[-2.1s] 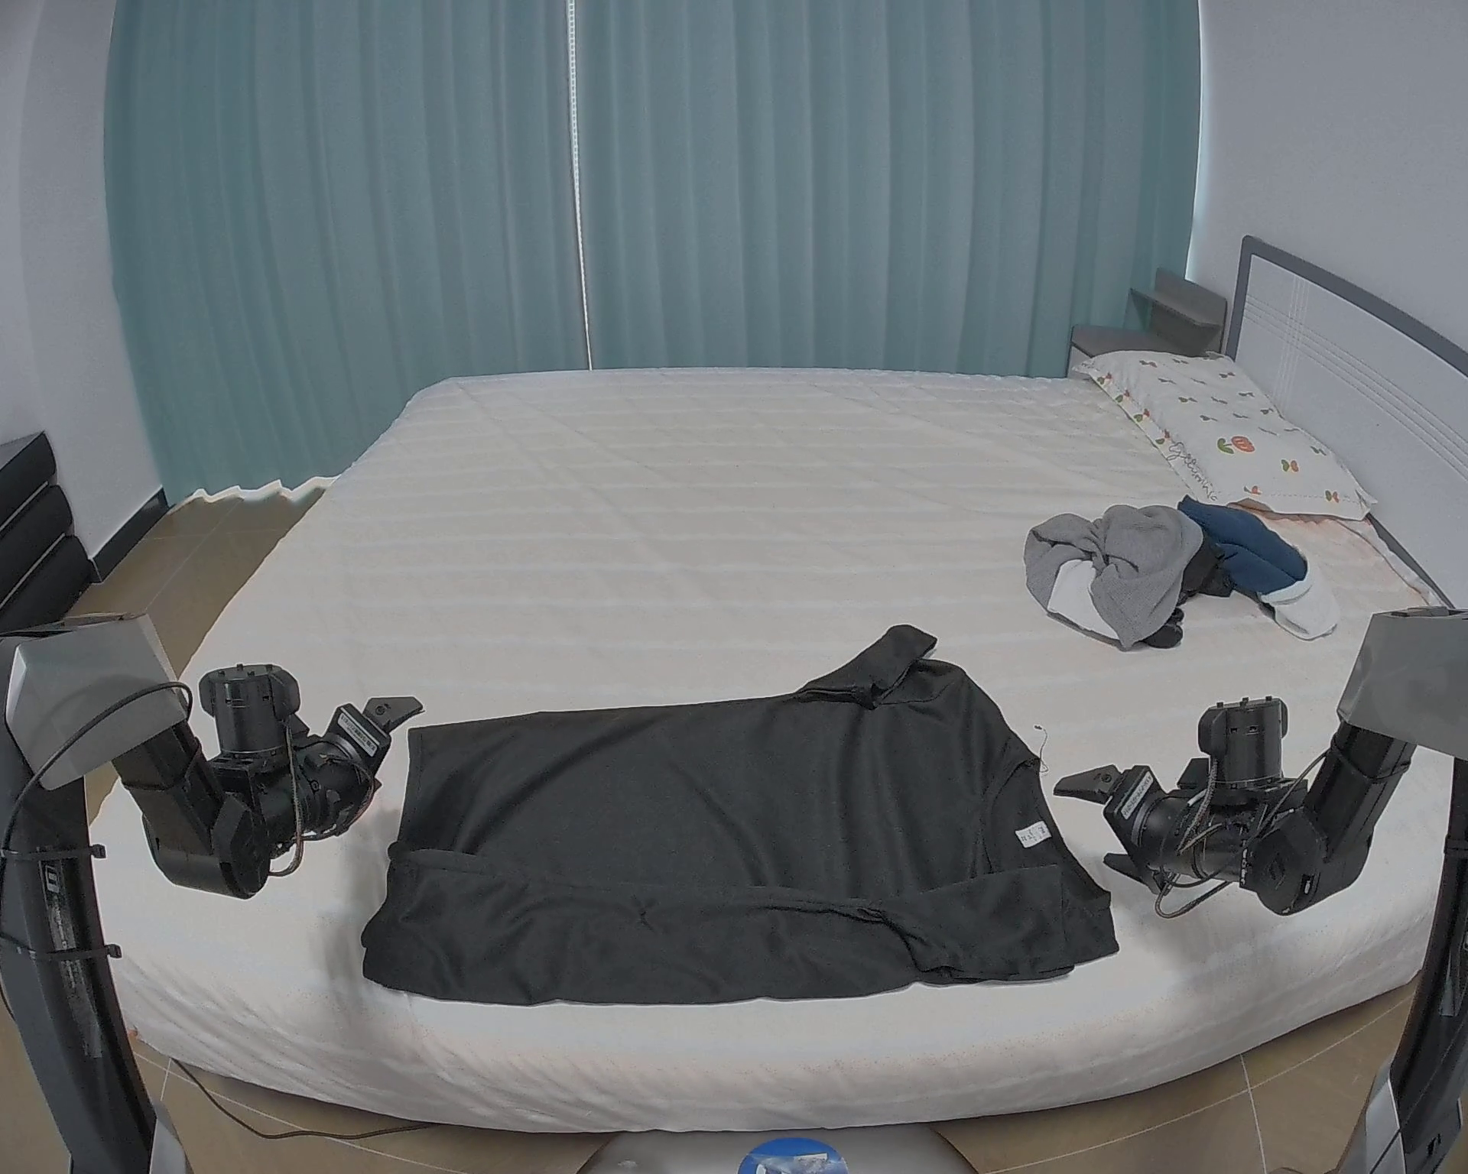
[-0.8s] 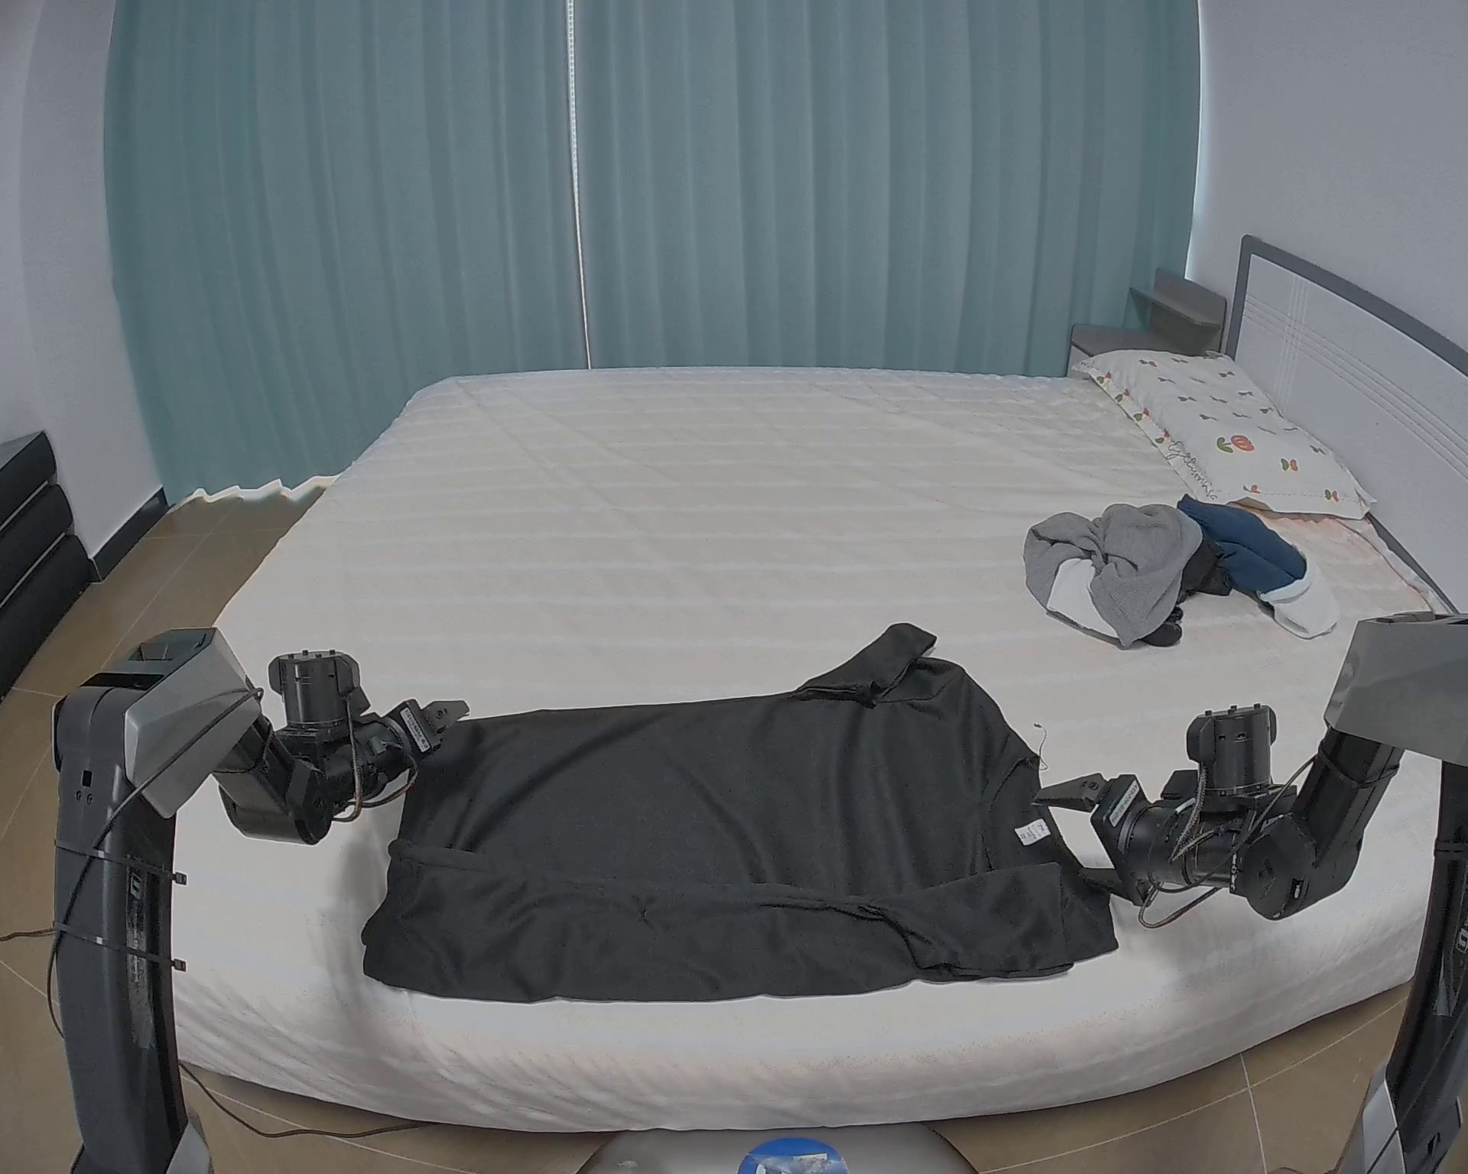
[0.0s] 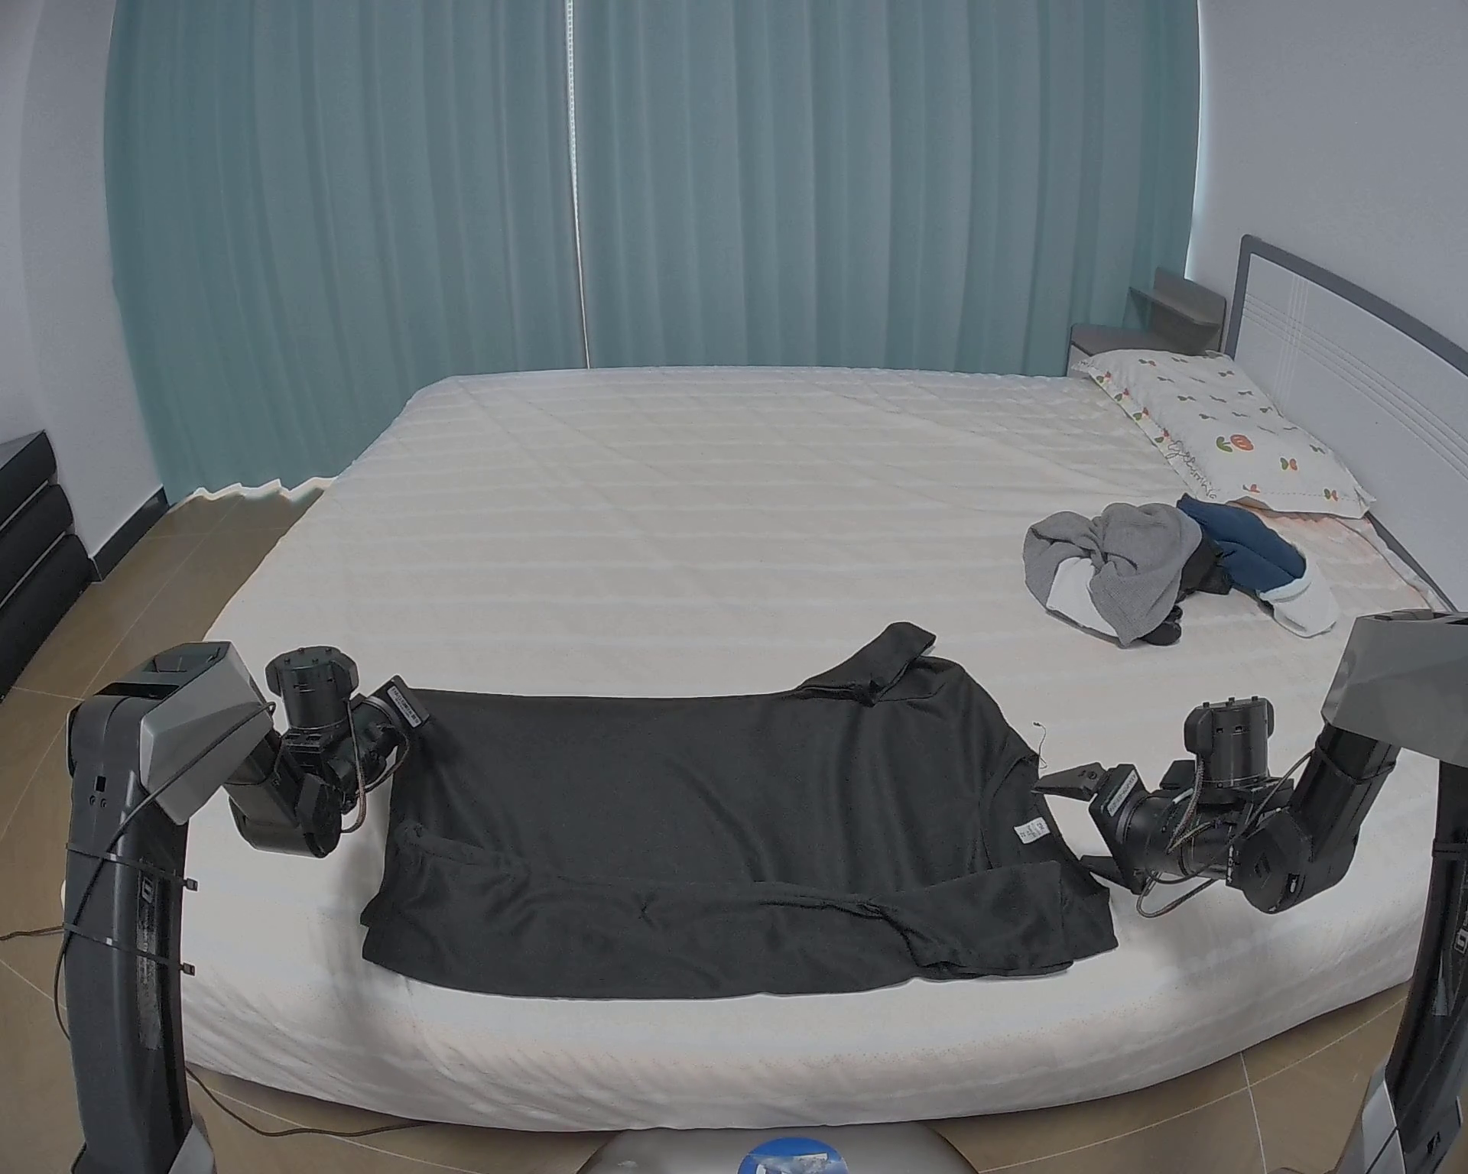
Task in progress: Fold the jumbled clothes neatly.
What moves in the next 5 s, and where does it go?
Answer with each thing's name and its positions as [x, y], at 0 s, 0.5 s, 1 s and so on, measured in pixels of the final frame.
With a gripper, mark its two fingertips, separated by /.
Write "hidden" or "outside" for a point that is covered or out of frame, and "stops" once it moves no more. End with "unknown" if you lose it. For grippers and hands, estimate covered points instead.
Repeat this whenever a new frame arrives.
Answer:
black long-sleeved shirt: [741, 830] [743, 830] [745, 826] [745, 816] [745, 812] [745, 809] stops
robot's left gripper: [403, 698]/[407, 696] [403, 715]/[406, 713] [401, 727]/[405, 724] [400, 732]/[403, 729] [401, 735]/[404, 732] [401, 735]/[404, 733] [401, 733]/[404, 731] [389, 716]/[392, 713] [385, 705]/[388, 702] [376, 688]/[379, 685] [372, 679]/[375, 676]
robot's right gripper: [1042, 776]/[1084, 849] [1017, 697]/[1064, 770] [967, 643]/[1036, 685] [942, 631]/[1008, 668] [937, 645]/[998, 686] [949, 628]/[1008, 669] [976, 657]/[980, 659] [991, 636]/[994, 638] [1009, 618]/[1012, 620] [1021, 617]/[1025, 620] [1023, 612]/[1026, 615]

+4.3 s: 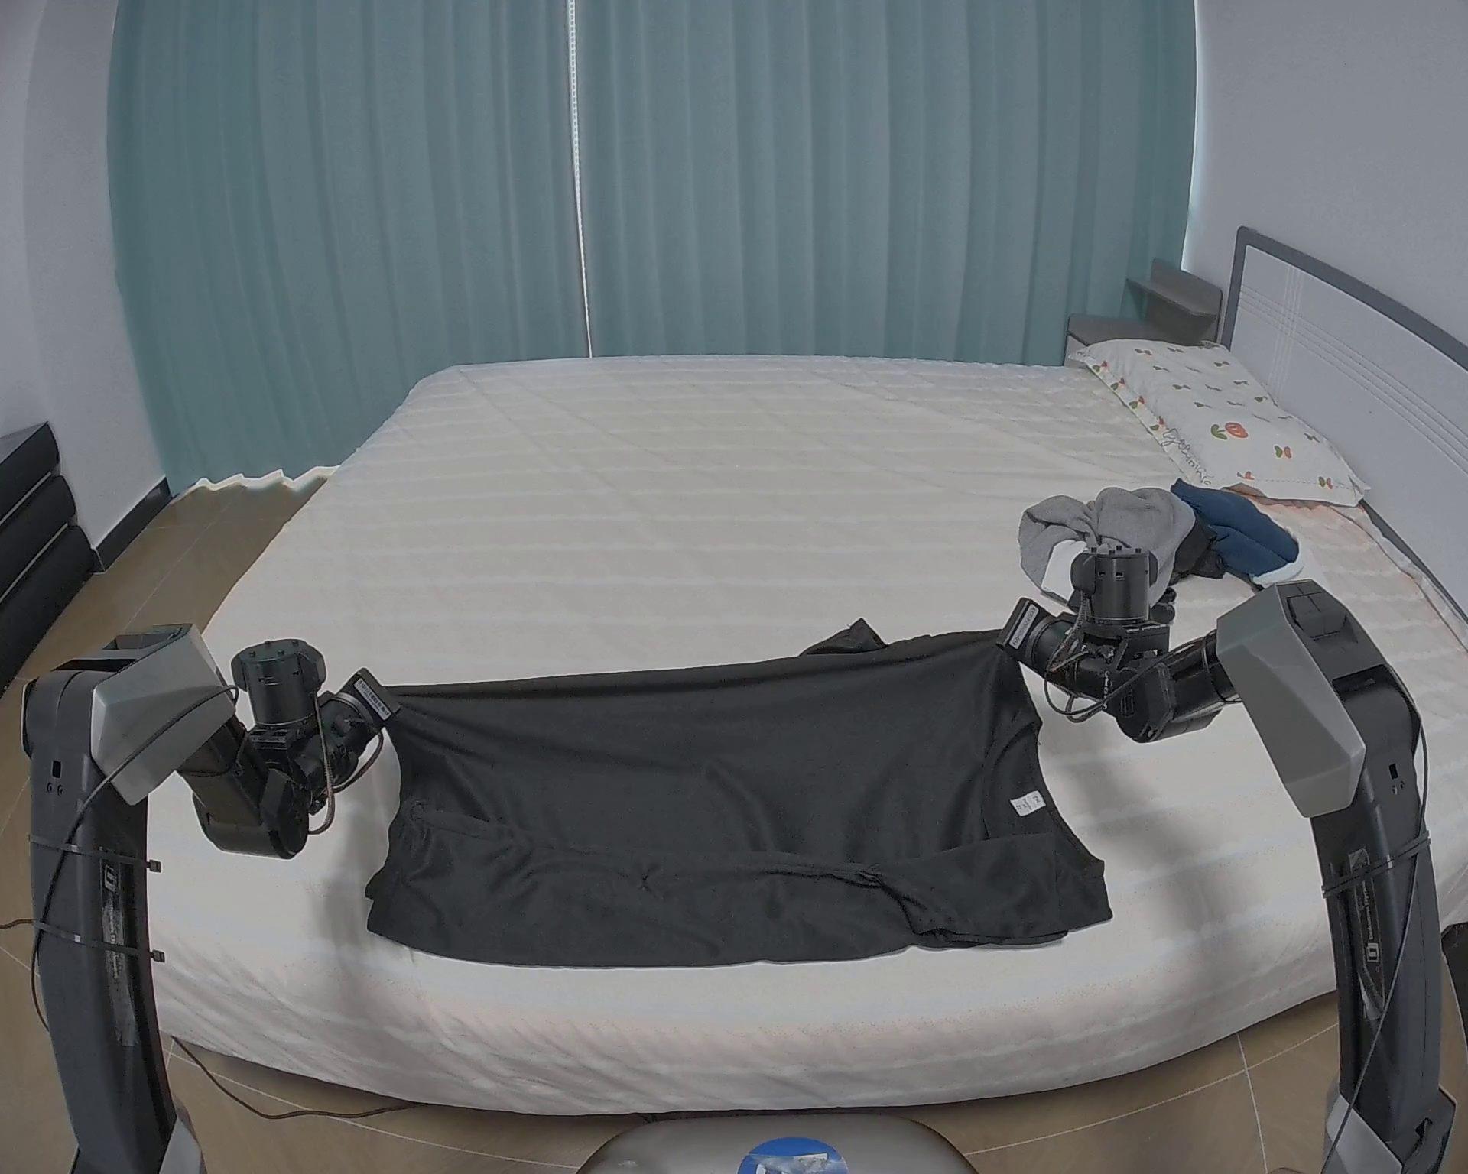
black long-sleeved shirt: [743, 805] [741, 802] [740, 798] [739, 789] [739, 802] [739, 807] [739, 804] [739, 815] [744, 838] [739, 819] [736, 803]
robot's left gripper: [379, 697]/[382, 694] [374, 688]/[377, 685] [369, 675]/[372, 672] [366, 664]/[369, 662] [366, 668]/[369, 665] [360, 661]/[364, 658] [362, 658]/[365, 656] [358, 688]/[361, 686] [363, 749]/[368, 749] [368, 705]/[372, 703] [371, 674]/[374, 671]
robot's right gripper: [1014, 623]/[1018, 626] [1022, 618]/[1025, 620] [1027, 607]/[1031, 609] [1025, 597]/[1028, 599] [1028, 623]/[1032, 626] [1035, 636]/[1039, 638] [1041, 612]/[1045, 615] [1056, 660]/[1059, 662] [1063, 743]/[1068, 743] [1058, 662]/[1062, 663] [1037, 635]/[1041, 637]

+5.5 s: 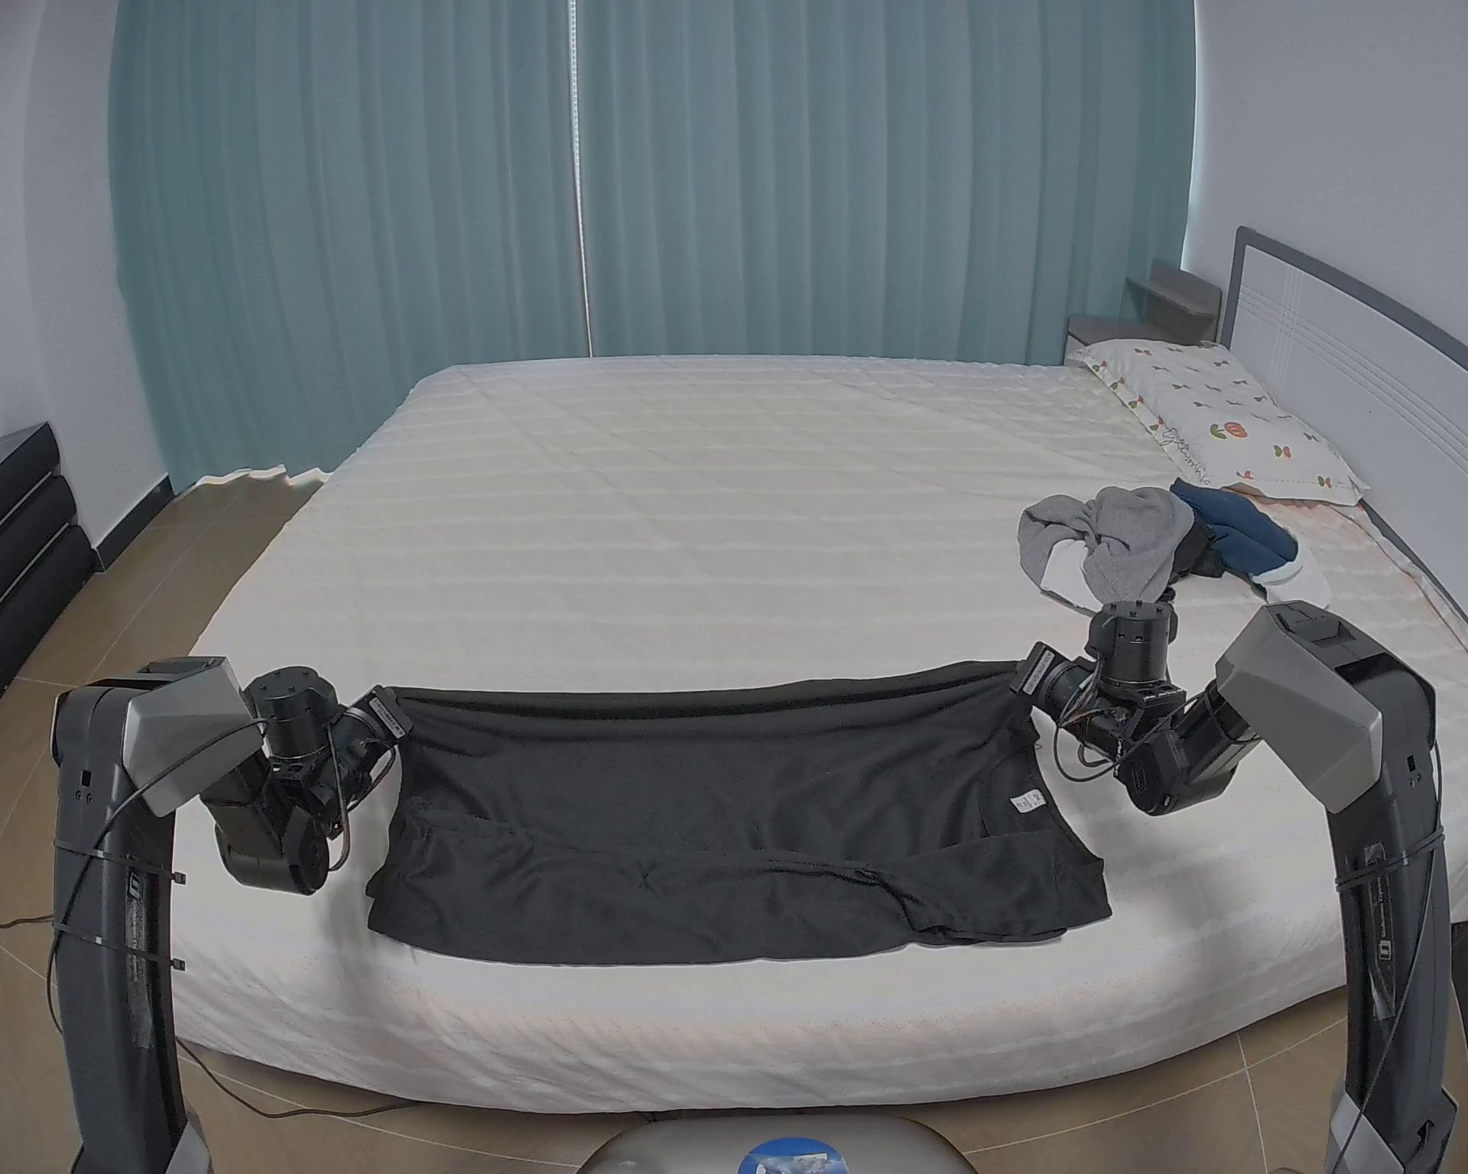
black long-sleeved shirt: [739, 816] [744, 833] [748, 847] stops
robot's left gripper: [386, 697]/[389, 695] [390, 704]/[393, 702] [367, 749]/[371, 748] [363, 797]/[366, 797] [348, 827]/[402, 834] [335, 808]/[389, 794] [361, 772]/[413, 716] [400, 771]/[454, 715] [412, 759]/[416, 756] [389, 745]/[392, 741] [392, 750]/[395, 747]
robot's right gripper: [1029, 657]/[1033, 659] [1039, 677]/[1042, 679] [1065, 764]/[1068, 765] [1076, 791]/[1080, 792] [1074, 828]/[1083, 830] [1065, 757]/[1119, 795] [1066, 731]/[1111, 785] [1055, 722]/[1098, 780] [1050, 725]/[1092, 783] [1041, 722]/[1085, 778] [1029, 726]/[1073, 782]

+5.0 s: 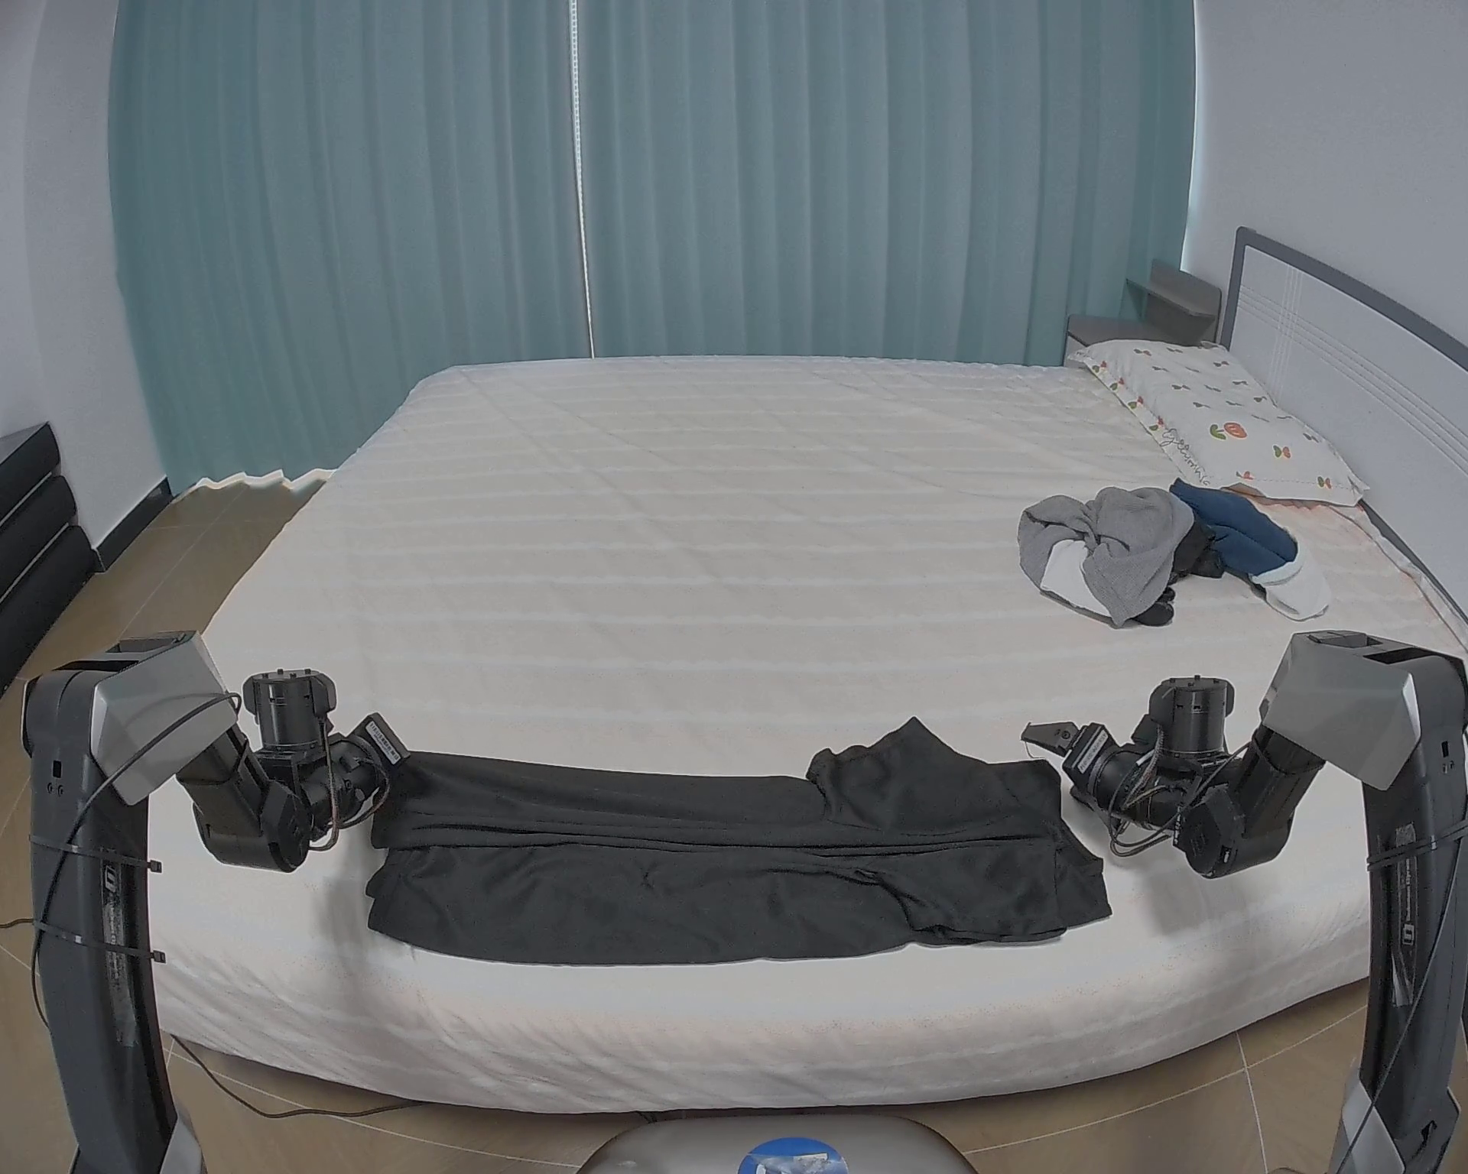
robot's left gripper: [392, 750]/[395, 747] [391, 751]/[394, 748] [392, 756]/[395, 753] [392, 767]/[396, 764] [371, 792]/[423, 738] [367, 783]/[406, 718] stops
robot's right gripper: [1029, 726]/[1073, 782] [1050, 754]/[1053, 757] [1065, 738]/[1068, 742] [1069, 739]/[1071, 743] [1057, 696]/[1100, 757] [967, 727]/[1035, 766] [931, 737]/[1007, 762] [968, 767]/[989, 773] [1004, 771]/[1008, 772] [948, 737]/[1021, 761] [965, 755]/[984, 761]

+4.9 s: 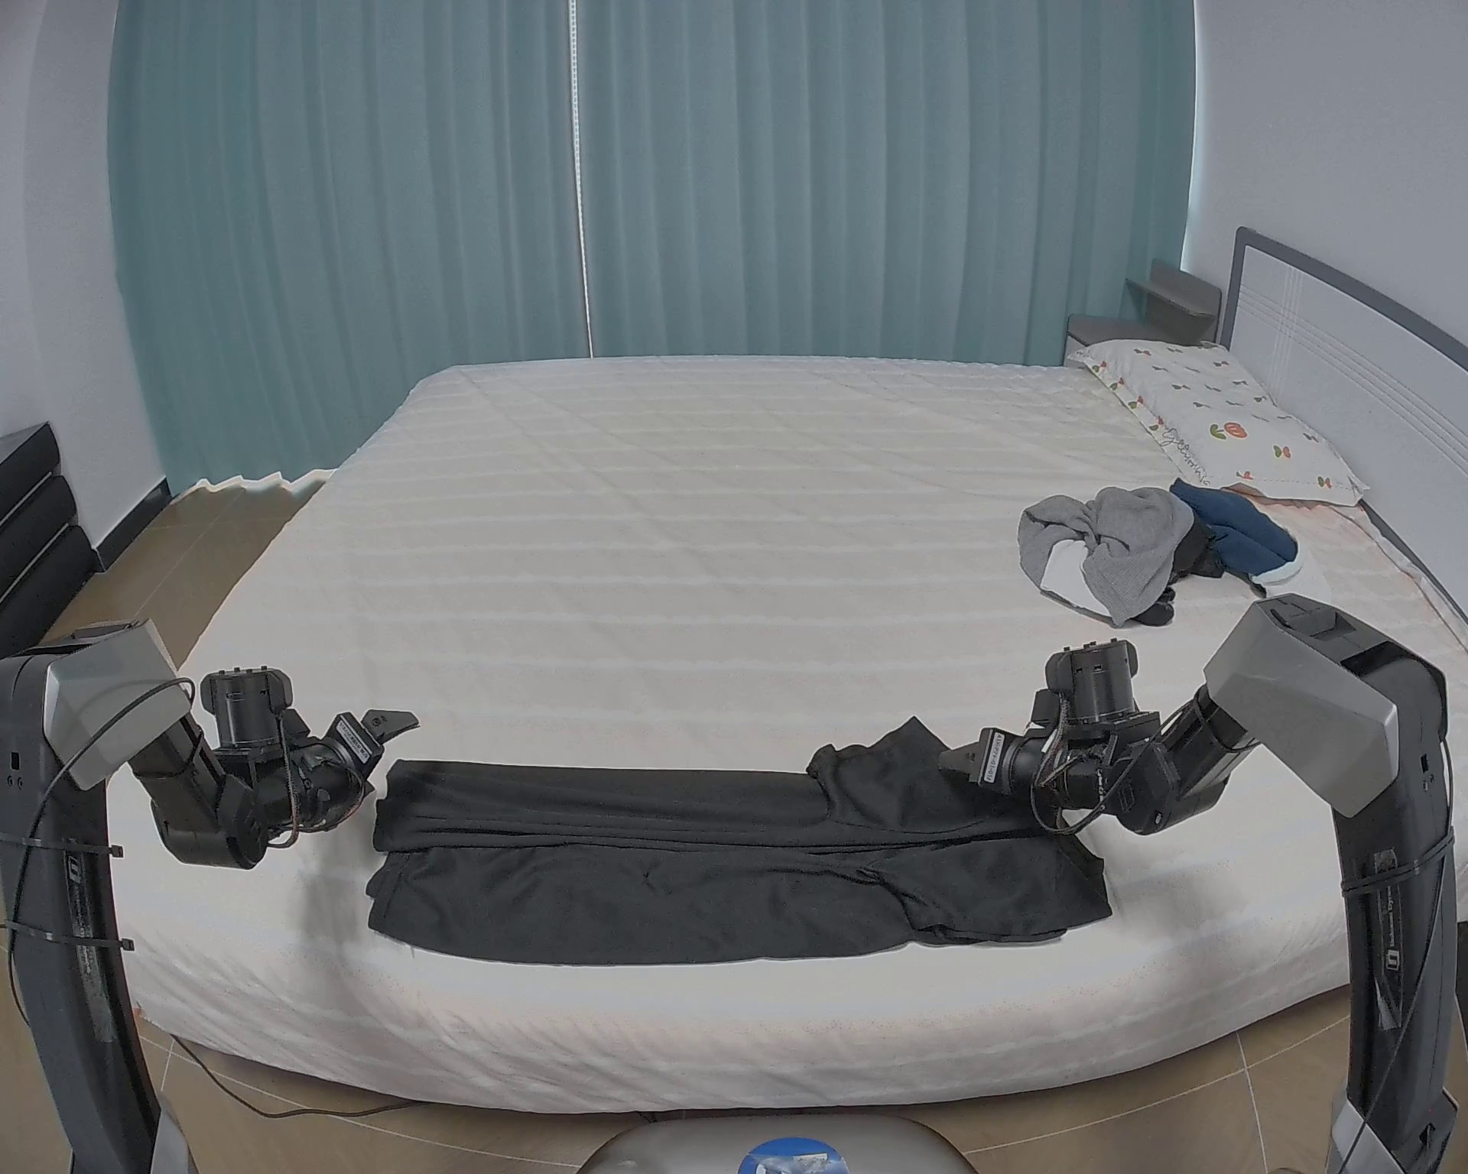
robot's left gripper: [370, 785]/[413, 723] [368, 789]/[413, 727] [369, 791]/[414, 730] [368, 788]/[413, 726] [340, 789]/[395, 723] [356, 844]/[413, 778] [397, 818]/[413, 799] [396, 789]/[399, 784] [390, 768]/[393, 763] stops
robot's right gripper: [947, 748]/[999, 764] [987, 766]/[991, 767] [999, 764]/[1003, 765] [971, 771]/[1043, 794] [965, 739]/[1037, 802] [942, 726]/[1014, 795] [942, 729]/[1013, 798] [939, 730]/[1006, 805] [928, 724]/[991, 804] [920, 732]/[980, 809] [950, 781]/[953, 784]

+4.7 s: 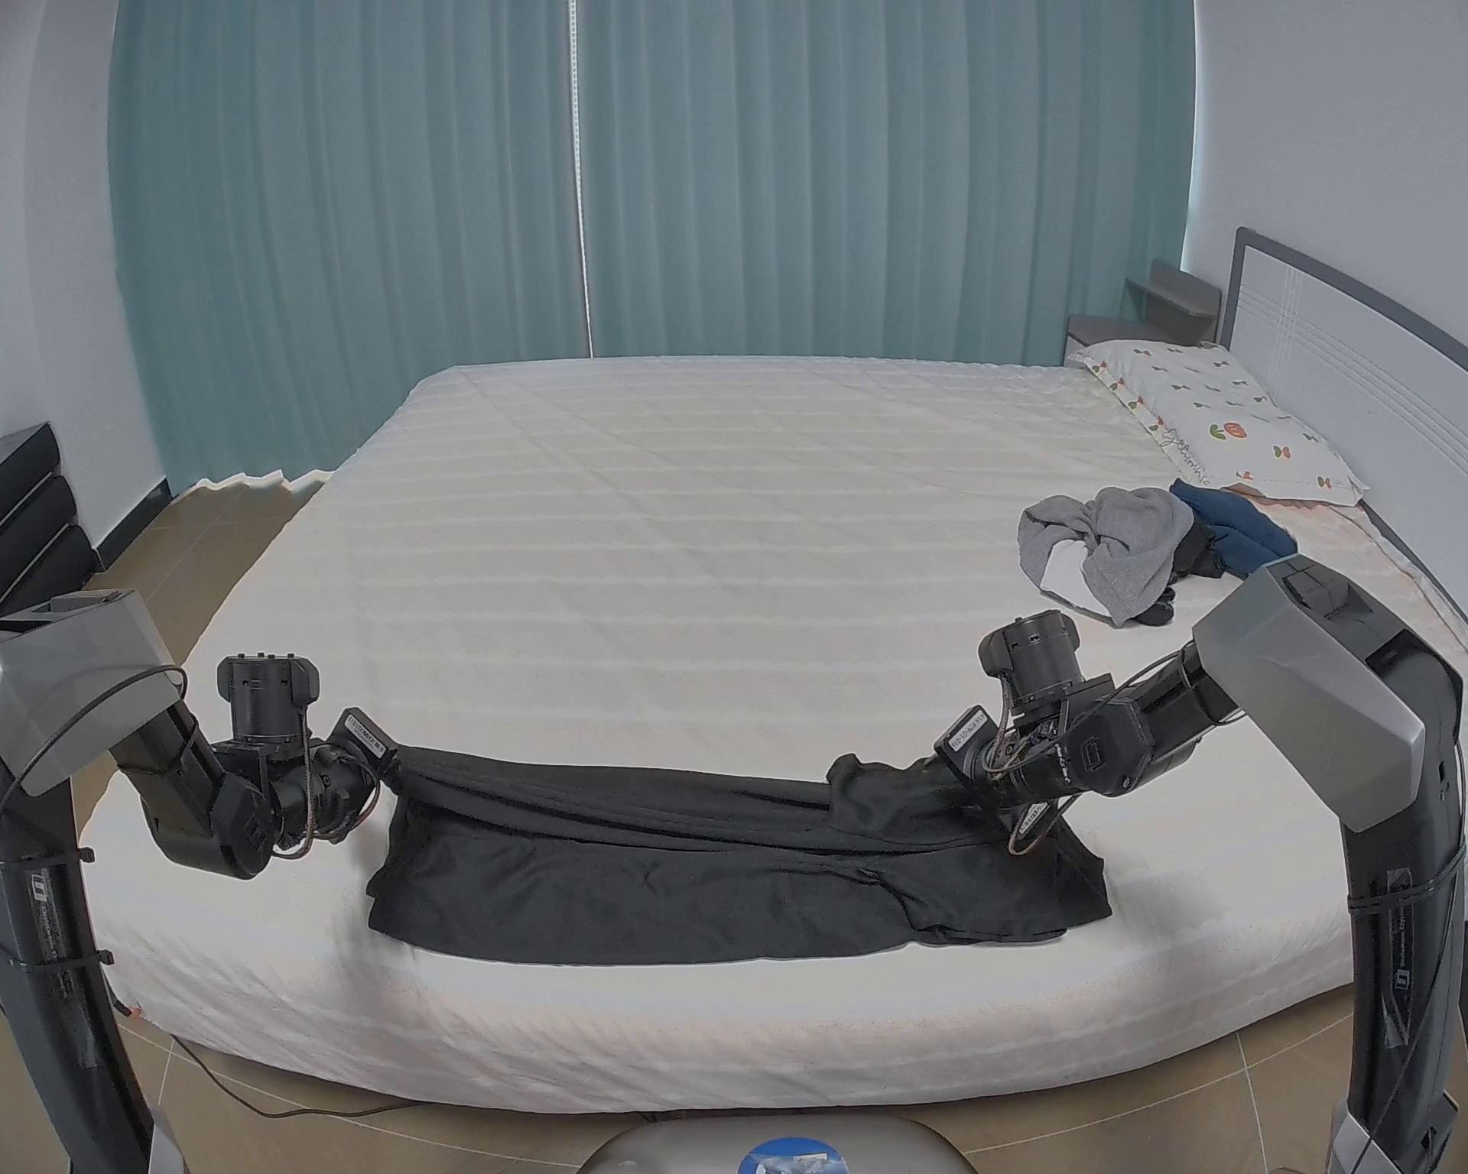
black long-sleeved shirt: [741, 855] [733, 832] [725, 809] [723, 823] [725, 841] stops
robot's left gripper: [388, 763]/[390, 759] [384, 757]/[387, 752] [372, 698]/[374, 693] [378, 708]/[380, 704] [378, 781]/[382, 778] [354, 846]/[412, 803] [348, 785]/[400, 717] [379, 775]/[431, 710] [407, 767]/[418, 755] [391, 767]/[394, 763] [391, 772]/[394, 768]
robot's right gripper: [934, 755]/[965, 794] [952, 764]/[956, 769] [956, 655]/[959, 659] [966, 693]/[969, 697] [974, 734]/[978, 737] [951, 714]/[1020, 777] [996, 675]/[1058, 743] [1026, 682]/[1071, 761] [1025, 695]/[1069, 774] [1025, 685]/[1066, 762] [1009, 700]/[1033, 745]

